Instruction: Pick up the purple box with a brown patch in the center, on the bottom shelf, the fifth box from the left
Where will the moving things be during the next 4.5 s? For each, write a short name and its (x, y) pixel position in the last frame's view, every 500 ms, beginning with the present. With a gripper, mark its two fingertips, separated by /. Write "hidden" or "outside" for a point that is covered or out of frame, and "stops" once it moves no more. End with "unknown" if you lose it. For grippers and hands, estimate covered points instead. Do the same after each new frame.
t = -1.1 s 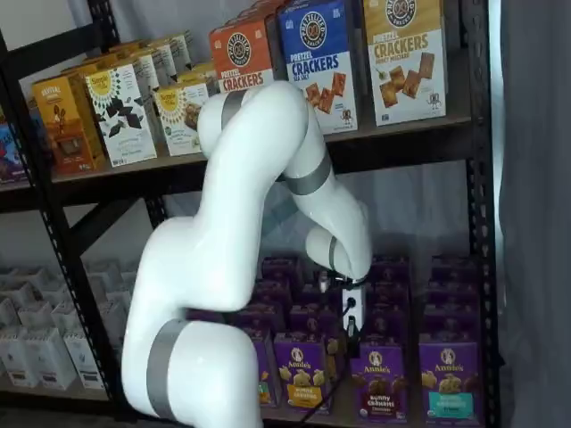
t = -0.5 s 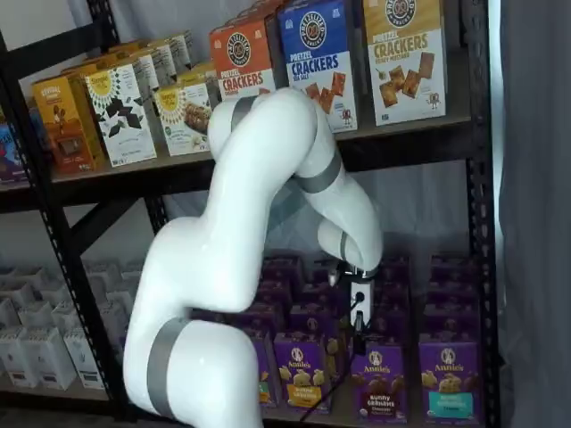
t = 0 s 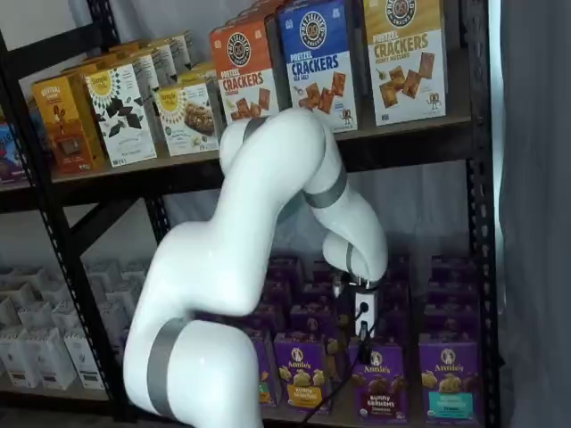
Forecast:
purple Annie's chocolate Bunny Grahams box: (378, 380) (378, 380) (378, 380) (378, 380) (378, 380) (378, 381) (378, 382) (375, 388) (361, 392) (345, 396)
gripper: (364, 359)/(368, 331) (366, 368)/(369, 340) (368, 371)/(371, 344) (371, 369)/(373, 349) (370, 368)/(372, 350) (369, 368)/(370, 353) (369, 368)/(370, 356) (369, 368)/(370, 356) (357, 369)/(359, 357) (340, 373)/(342, 361)

